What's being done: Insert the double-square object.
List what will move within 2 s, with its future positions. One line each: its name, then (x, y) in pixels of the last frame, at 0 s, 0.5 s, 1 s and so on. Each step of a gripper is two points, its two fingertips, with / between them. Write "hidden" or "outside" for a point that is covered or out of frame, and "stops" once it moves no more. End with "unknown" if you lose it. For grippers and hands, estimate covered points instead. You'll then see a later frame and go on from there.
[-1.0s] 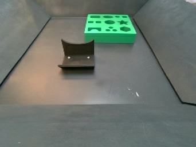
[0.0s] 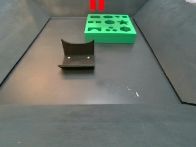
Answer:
red double-square peg: (97, 2) (97, 8) (95, 10) (94, 15) (94, 17)
robot gripper: outside (89, 7)/(105, 7) (87, 8)/(103, 8) (86, 13)/(102, 13) (86, 16)/(101, 16)

